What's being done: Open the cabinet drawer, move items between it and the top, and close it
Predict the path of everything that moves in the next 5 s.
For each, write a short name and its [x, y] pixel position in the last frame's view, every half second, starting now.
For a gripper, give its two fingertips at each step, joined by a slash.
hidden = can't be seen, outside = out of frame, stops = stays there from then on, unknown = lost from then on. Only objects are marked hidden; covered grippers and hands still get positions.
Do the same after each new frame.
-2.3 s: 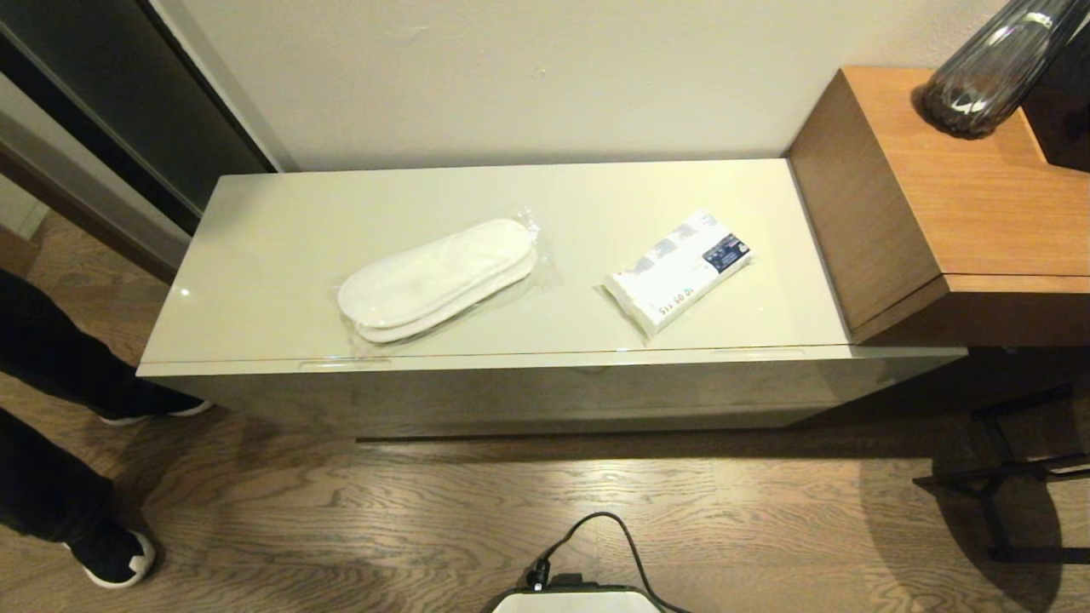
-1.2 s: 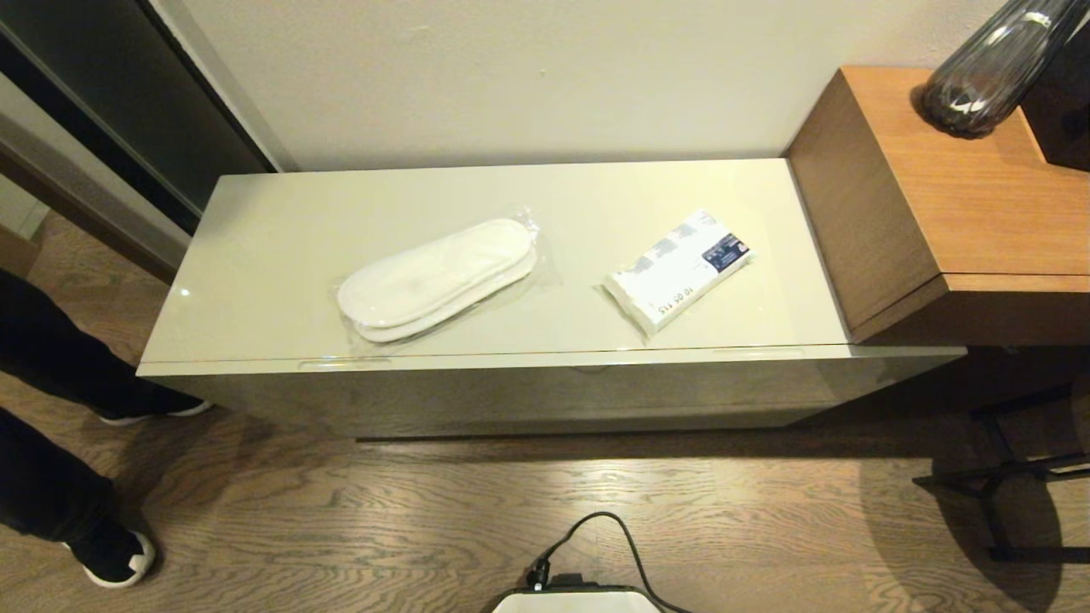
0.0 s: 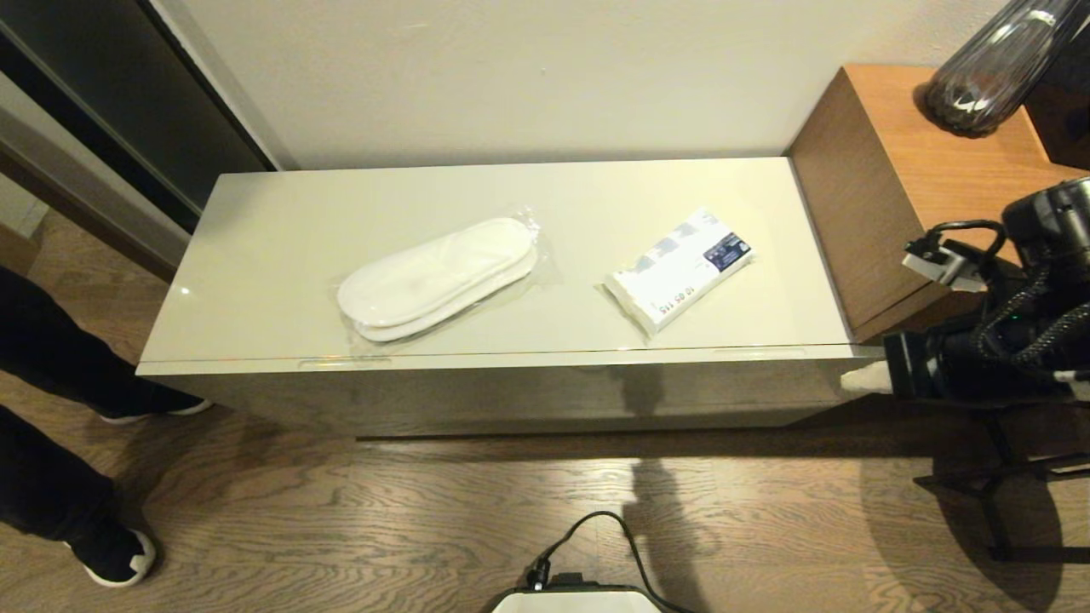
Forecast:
glossy cream cabinet drawer: [548, 385] [548, 385] [548, 385] [548, 385] [548, 385] [548, 385] [548, 385] [548, 388] [548, 397] [548, 407] [548, 414]
robot's right gripper: [840, 388]/[842, 389] [786, 372]/[788, 372] [770, 360]/[771, 360] [762, 353]/[764, 353] [758, 359]/[759, 359] [750, 358]/[752, 358] [752, 373]/[754, 373] [759, 387]/[760, 387] [772, 408]/[774, 408] [788, 432]/[790, 433] [806, 468]/[808, 469]

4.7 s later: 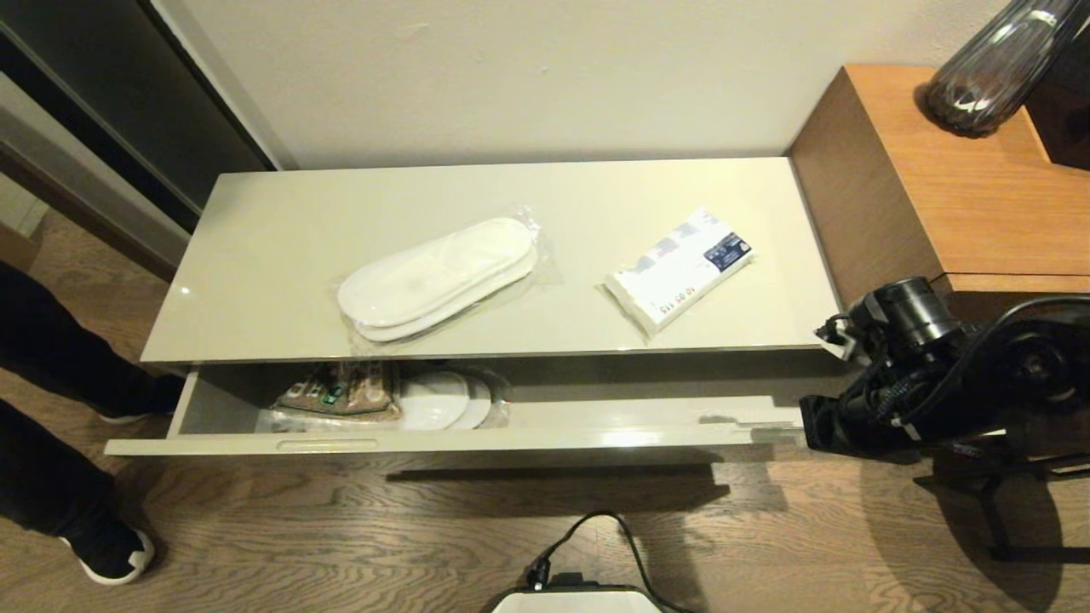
glossy cream cabinet drawer: [548, 412] [548, 415] [548, 415] [548, 417] [550, 433] [552, 455] stops
robot's right gripper: [797, 451]/[799, 451] [806, 466]/[809, 466] [783, 436]/[784, 436] [772, 438]/[774, 439] [787, 472]/[789, 473] [820, 512]/[822, 512] [846, 521]/[848, 522] [850, 392]/[852, 392] [797, 305]/[799, 306] [740, 289]/[769, 300] [704, 278]/[754, 300]

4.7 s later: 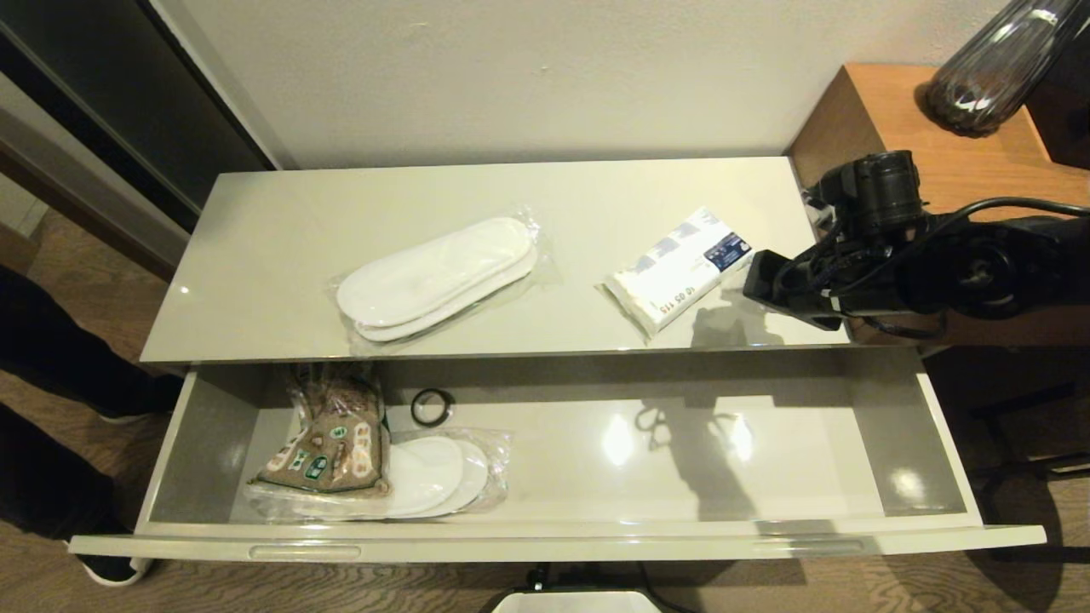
white pack of wet wipes: [680, 271] [680, 271] [672, 264] [663, 258] [670, 257] [675, 259] [683, 268] [693, 283] [698, 299] [703, 321] [708, 390]
robot's right gripper: [720, 290]/[762, 307] [694, 267]/[747, 291] [672, 265]/[729, 288] [667, 263]/[723, 285] [679, 275]/[708, 286] [689, 284]/[700, 288] [695, 284]/[706, 288] [708, 292]/[719, 295] [721, 296]/[730, 298] [733, 308]/[740, 310] [764, 344]/[766, 344]

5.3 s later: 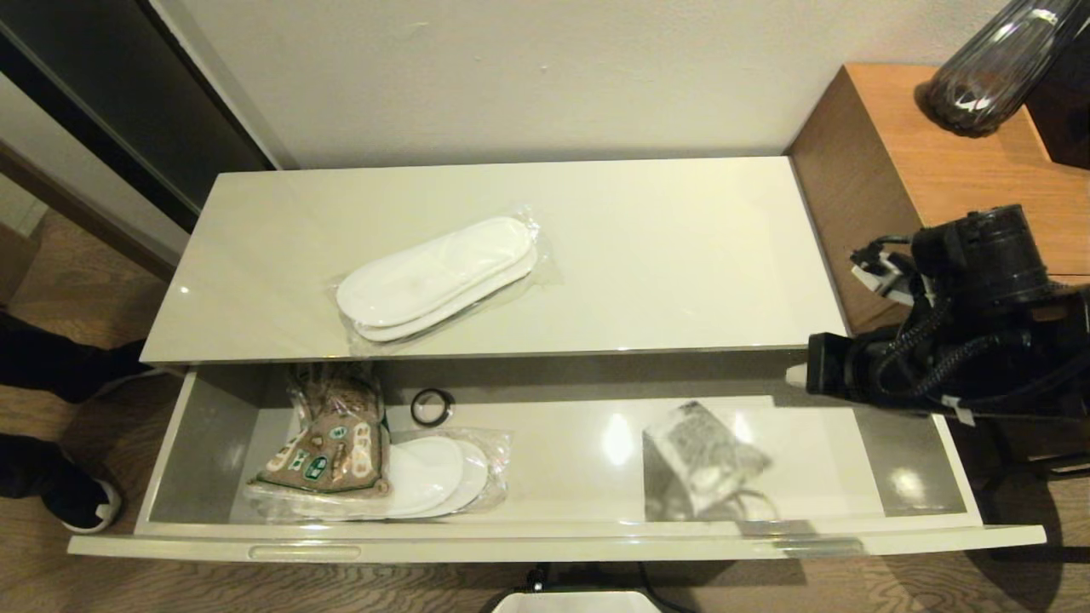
robot's right gripper: [785, 384]/[787, 384] [806, 422]/[809, 422] [807, 417]/[809, 417] [785, 405]/[788, 405] [760, 362]/[762, 362] [676, 329]/[677, 329] [676, 329]/[678, 329] [779, 349]/[782, 349] [1088, 411]/outside outside outside

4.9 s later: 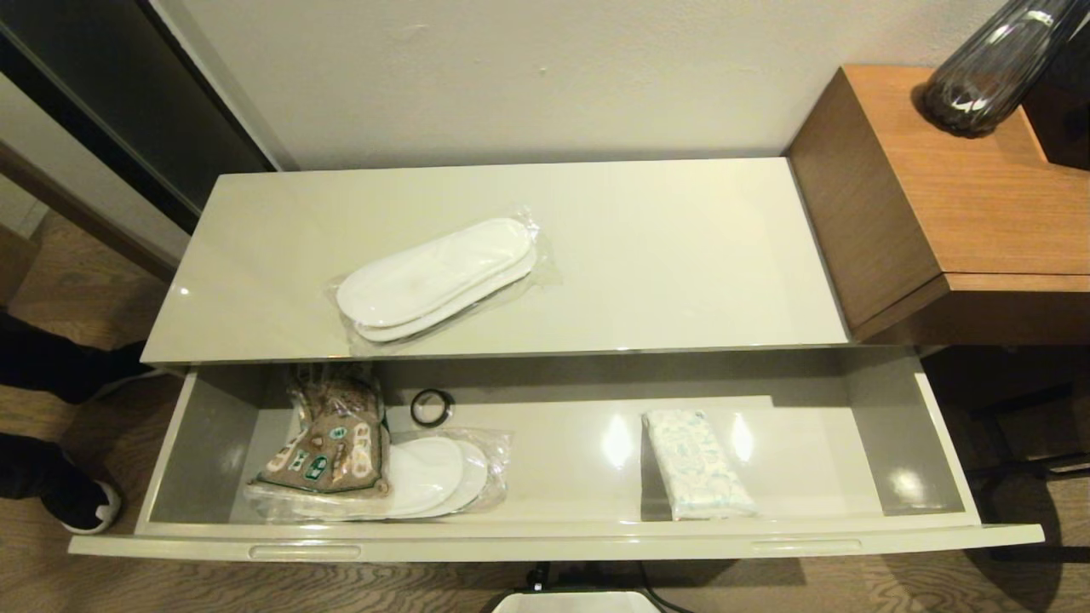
robot's left gripper: outside outside outside outside outside [1, 603]/[7, 603] [159, 465]/[164, 465] [242, 372]/[245, 372] [267, 358]/[297, 346] [282, 329]/[336, 307] [316, 316]/[375, 293]

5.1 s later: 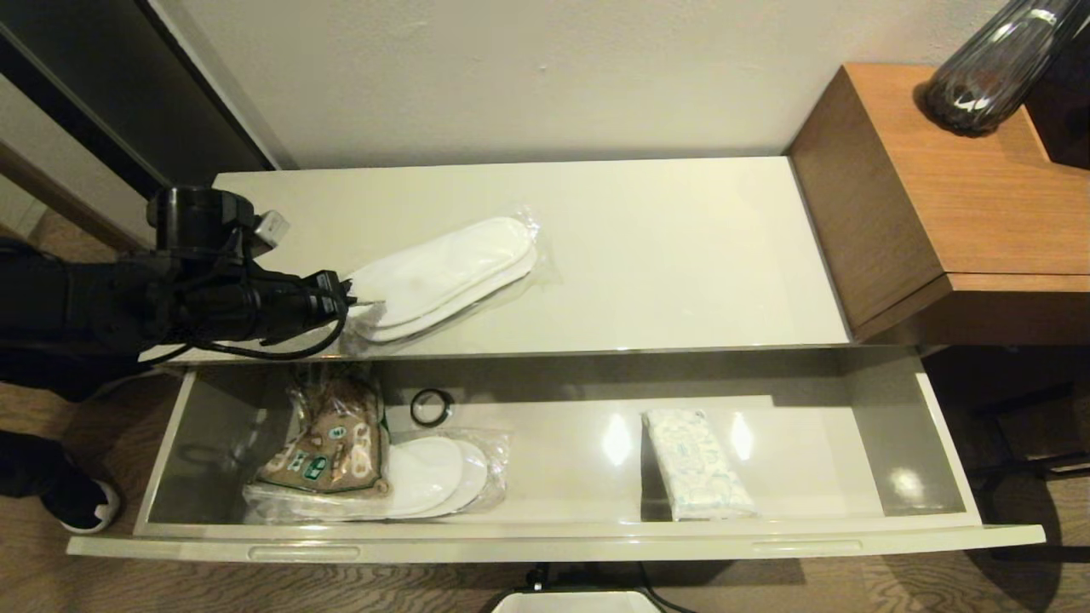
white slippers in plastic wrap: [438, 279] [438, 279] [442, 278] [451, 277] [449, 280] [447, 284] [439, 294] [422, 314] [403, 373] [386, 455] [405, 443]
robot's left gripper: [321, 315]/[380, 292] [337, 312]/[396, 289] [357, 316]/[408, 298] [373, 317]/[401, 307] [375, 309]/[394, 303] [375, 306]/[390, 301] [363, 323]/[377, 318] [330, 332]/[344, 328] [289, 385]/[302, 381] [274, 462]/[279, 461] [322, 438]/[327, 436]

